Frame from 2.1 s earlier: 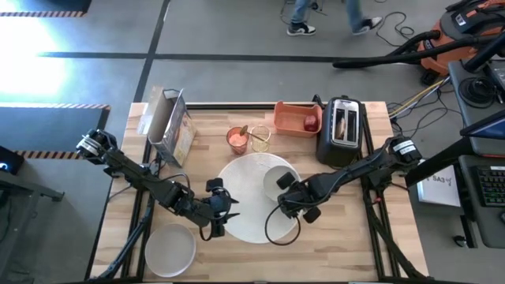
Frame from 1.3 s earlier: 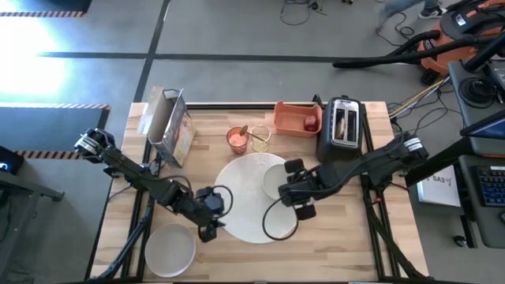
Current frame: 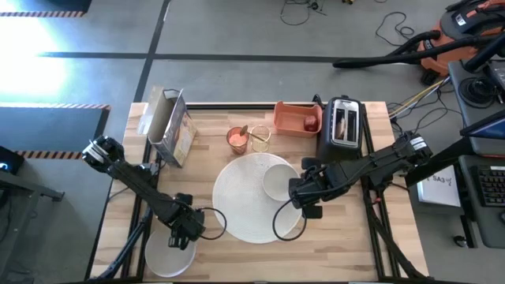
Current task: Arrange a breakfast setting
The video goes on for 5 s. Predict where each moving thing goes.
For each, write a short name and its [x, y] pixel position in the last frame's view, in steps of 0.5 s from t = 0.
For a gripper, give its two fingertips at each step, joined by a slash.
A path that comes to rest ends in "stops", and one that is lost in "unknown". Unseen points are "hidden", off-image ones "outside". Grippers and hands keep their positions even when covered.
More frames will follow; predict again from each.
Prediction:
grey plate: [170, 250] [170, 250] [181, 258] [206, 252] [236, 220] [238, 202] stops
robot's left gripper: [185, 220]/[183, 229] [183, 224]/[183, 229] [183, 231]/[183, 231] [206, 228]/[206, 229] [225, 195]/[225, 195] [226, 181]/[226, 181] [228, 180]/[229, 182] [236, 170]/[237, 176] [236, 162]/[236, 169] [240, 149]/[240, 155] [237, 143]/[238, 149]
robot's right gripper: [302, 193]/[302, 186] [302, 192]/[302, 186] [301, 192]/[301, 186] [301, 192]/[301, 186] [306, 191]/[306, 184] [307, 190]/[307, 184] [307, 190]/[307, 184] [308, 190]/[307, 184] [316, 174]/[316, 168] [323, 177]/[324, 171] [322, 178]/[323, 172]

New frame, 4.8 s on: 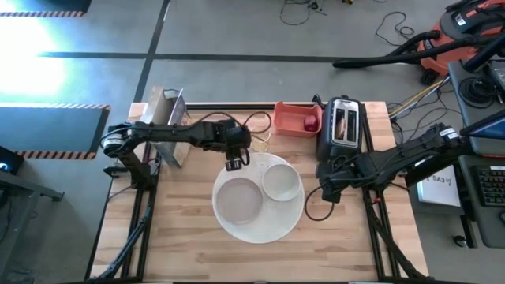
red cup: [238, 140] [238, 140] [238, 140] [238, 140] [241, 145] [246, 155] [250, 163] stops
robot's left gripper: [238, 144]/[239, 150] [235, 144]/[236, 150] [236, 145]/[237, 148] [235, 148]/[236, 148] [242, 158]/[242, 158] [250, 166]/[250, 166] [251, 167]/[251, 167] [251, 169]/[251, 169] [251, 168]/[251, 170] [251, 172]/[251, 173] [254, 167]/[254, 168]

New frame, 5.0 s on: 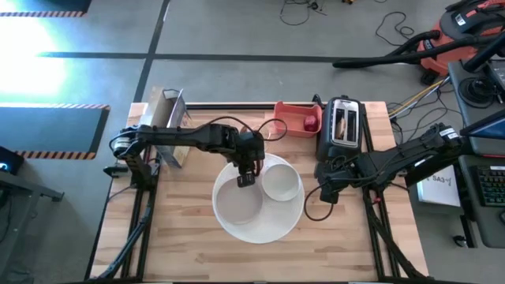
robot's left gripper: [254, 167]/[254, 168] [231, 155]/[232, 156] [230, 163]/[230, 164] [232, 171]/[233, 177] [241, 184]/[241, 192] [239, 187]/[238, 195] [230, 188]/[229, 196] stops
robot's right gripper: [319, 178]/[320, 173] [319, 178]/[320, 173] [319, 178]/[320, 172] [310, 174]/[312, 169] [308, 162]/[310, 157] [297, 147]/[299, 141] [291, 139]/[294, 132] [295, 135]/[298, 127] [295, 134]/[297, 127] stops

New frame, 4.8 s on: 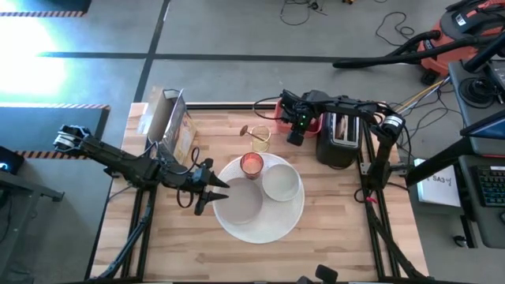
orange rectangular dish: [299, 118] [298, 116] [296, 114] [294, 111] [290, 119] [293, 147] [302, 178] [321, 208] [350, 237] [362, 249] [363, 252]
red apple: [312, 123] [311, 121] [310, 119] [309, 116] [306, 125] [309, 154] hidden hidden hidden hidden hidden
robot's left gripper: [229, 188]/[229, 196] [229, 188]/[228, 196] [229, 188]/[228, 196] [229, 188]/[228, 196] [229, 188]/[228, 196] [230, 188]/[229, 196] [231, 190]/[230, 198] [232, 194]/[230, 202] [228, 201]/[224, 209] [225, 205]/[221, 213] [225, 204]/[221, 212]
robot's right gripper: [297, 131]/[297, 131] [297, 129]/[297, 129] [294, 126]/[294, 126] [291, 121]/[291, 121] [289, 130]/[289, 130] [291, 161]/[291, 161] [298, 194]/[298, 194] [315, 222]/[316, 222] [337, 245]/[337, 245] [342, 253]/[342, 253] [342, 258]/[342, 258]

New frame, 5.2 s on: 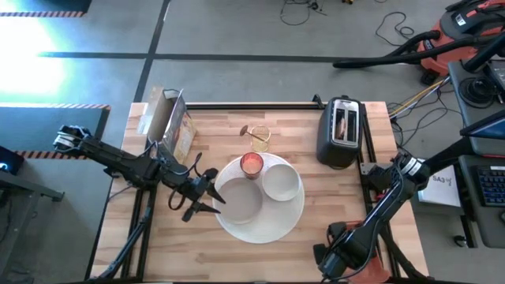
robot's left gripper: [225, 204]/[221, 212] [226, 201]/[222, 209] [227, 200]/[223, 208] [225, 201]/[220, 208] [217, 191]/[214, 197] [220, 188]/[217, 193] [223, 181]/[220, 187] [220, 199]/[217, 204] [221, 206]/[217, 211] stops
robot's right gripper: [343, 256]/[343, 256] [343, 253]/[344, 253] [338, 259]/[346, 257] [339, 258]/[347, 255] [336, 223]/[344, 217] [318, 161]/[324, 154] [326, 147]/[333, 140] [299, 150]/[302, 142] [287, 142]/[288, 135] [271, 139]/[271, 133] [270, 142]/[269, 136]

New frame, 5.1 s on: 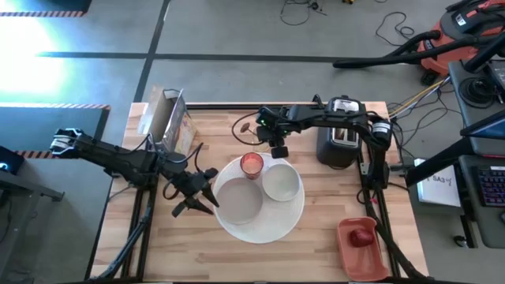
clear yellowish glass: [260, 139] [260, 139] [262, 138] [266, 134] [272, 126] [276, 123] stops
gold spoon: [252, 133] [252, 132] [254, 132] hidden hidden hidden hidden [272, 110] stops
robot's right gripper: [270, 142]/[269, 136] [266, 144]/[265, 140] [266, 146]/[265, 141] [267, 142]/[266, 141] [273, 128]/[273, 128] [275, 127]/[275, 127] [273, 122]/[273, 119] [280, 123]/[281, 118] [299, 130]/[302, 125] [299, 161]/[301, 155] [293, 178]/[295, 173]

